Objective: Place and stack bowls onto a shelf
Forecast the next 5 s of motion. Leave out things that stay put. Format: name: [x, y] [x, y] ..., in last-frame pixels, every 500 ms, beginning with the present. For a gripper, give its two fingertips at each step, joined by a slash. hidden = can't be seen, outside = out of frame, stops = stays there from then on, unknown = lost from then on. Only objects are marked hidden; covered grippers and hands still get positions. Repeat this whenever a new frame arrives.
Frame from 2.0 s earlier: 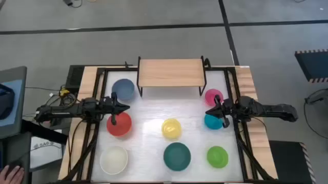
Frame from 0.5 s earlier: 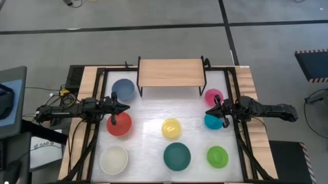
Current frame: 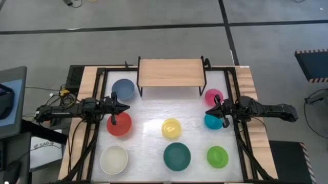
blue bowl: [123, 89] [123, 89] [123, 89] [123, 89] [123, 89] [123, 89] [124, 89] [123, 86] [119, 81] [135, 67] [148, 62]
robot's left gripper: [130, 108]/[130, 108] [129, 101]/[129, 101] [127, 94]/[127, 94] [123, 88]/[123, 88] [111, 81]/[115, 80] [110, 86]/[115, 85] [114, 89]/[117, 89] [114, 87]/[114, 87] [109, 78]/[109, 78] [126, 56]/[126, 56] [141, 58]/[141, 58]
robot's right gripper: [206, 113]/[205, 112] [217, 90]/[217, 89] [211, 86]/[211, 86] [210, 82]/[211, 81] [205, 81]/[209, 80] [203, 82]/[207, 81] [203, 82]/[207, 81] [204, 83]/[206, 82] [203, 79]/[205, 79] stops

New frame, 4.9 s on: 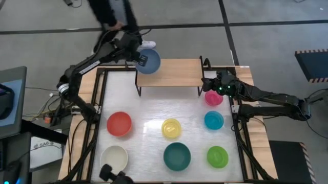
blue bowl: [147, 61] [153, 66] stops
red bowl: [119, 124] [119, 124] [119, 124] [119, 124] [119, 124] [119, 124] [119, 124] [119, 124] [125, 125] [132, 118] [138, 107]
robot's left gripper: [139, 56]/[139, 56] [146, 63]/[146, 63] [143, 61]/[147, 63] [127, 62]/[132, 66] [121, 96]/[123, 100] [118, 103]/[121, 106] [111, 105]/[114, 108] [107, 108]/[111, 109] [106, 107]/[109, 109] [118, 105]/[121, 108] [131, 95]/[133, 99]
robot's right gripper: [201, 79]/[203, 78] [202, 80]/[204, 80] [202, 80]/[204, 80] [198, 82]/[199, 81] [177, 88]/[179, 86] [151, 103]/[155, 98] [133, 111]/[137, 107] [129, 120]/[133, 116] [133, 118]/[134, 117] [139, 108]/[140, 107] [147, 94]/[148, 93]

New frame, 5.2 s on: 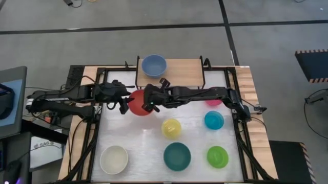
red bowl: [141, 103] [140, 95] [141, 74] [148, 67] [154, 65] [154, 65] [155, 65] [158, 68] stops
robot's left gripper: [133, 94]/[134, 98] [134, 86]/[134, 86] [135, 60]/[135, 60] [147, 50]/[147, 50] [150, 56]/[150, 56] [147, 56]/[150, 58] [147, 48]/[150, 51] [147, 49]/[150, 51] [145, 45]/[148, 48] [127, 52]/[130, 55] [126, 67]/[129, 69]
robot's right gripper: [149, 91]/[149, 90] [146, 90]/[149, 86] [158, 64]/[166, 58] [171, 62]/[179, 57] [174, 64]/[181, 58] [180, 61]/[188, 55] [178, 66]/[185, 60] [179, 68]/[186, 62] [162, 64]/[168, 59] [166, 58]/[168, 57] [165, 54]/[166, 53]

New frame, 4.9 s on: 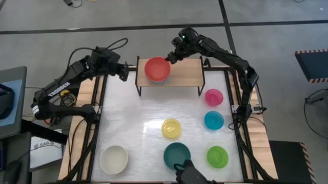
white bowl: [114, 160] [114, 160] [114, 160] [114, 160] [114, 160] [114, 161] [114, 162] [116, 158] [119, 152] [128, 134] [145, 102]
robot's left gripper: [125, 65]/[128, 68] [129, 73]/[132, 76] [121, 97]/[123, 100] [119, 123]/[121, 126] [115, 137]/[116, 141] [112, 143]/[112, 146] [111, 143]/[112, 147] [114, 145]/[114, 151] [115, 146]/[115, 147] [127, 124]/[127, 124] [140, 93]/[140, 93]
robot's right gripper: [165, 59]/[167, 58] [160, 63]/[161, 62] [162, 60]/[163, 58] [163, 91]/[163, 88] [158, 110]/[159, 106] [159, 115]/[161, 112] [160, 115]/[162, 112] [173, 122]/[175, 119] [175, 114]/[178, 111] [188, 100]/[190, 97] [198, 100]/[200, 97]

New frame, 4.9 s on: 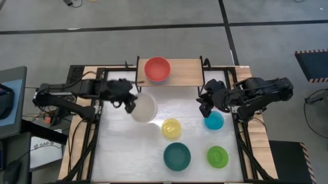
white bowl: [143, 108] [155, 81] [156, 65] [154, 65] [152, 66] stops
robot's left gripper: [138, 98]/[138, 98] [148, 71]/[148, 71] [148, 57]/[148, 57] [147, 60]/[147, 60] [143, 57]/[145, 59] [142, 54]/[145, 56] [148, 52]/[150, 54] [147, 47]/[149, 49] [139, 52]/[140, 53] [131, 66]/[132, 67] [138, 74]/[139, 75]
robot's right gripper: [196, 100]/[199, 97] [199, 102]/[202, 98] [200, 109]/[203, 106] [197, 105]/[200, 102] [195, 103]/[198, 101] [192, 102]/[195, 100] [192, 101]/[195, 99] [192, 99]/[195, 97] [196, 101]/[199, 99] [192, 109]/[194, 108] [198, 106]/[201, 104]

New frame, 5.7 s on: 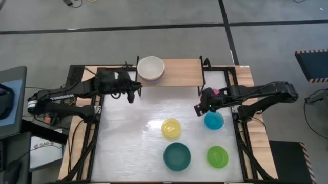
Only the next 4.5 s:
dark green bowl: [177, 156] [177, 156] [177, 156] [177, 156] [177, 156] [178, 167] stops
robot's left gripper: [142, 84]/[143, 86] [153, 89]/[154, 91] [152, 83]/[153, 85] [151, 96]/[152, 98] [147, 117]/[148, 119] [142, 129]/[143, 131] [141, 132]/[141, 134] stops
robot's right gripper: [198, 109]/[202, 108] [199, 119]/[202, 117] [195, 118]/[199, 116] [181, 119]/[184, 117] [176, 138]/[179, 135] [181, 148]/[184, 145] [182, 154]/[185, 150] [183, 156]/[186, 151] [184, 158]/[187, 153] [184, 155]/[187, 151]

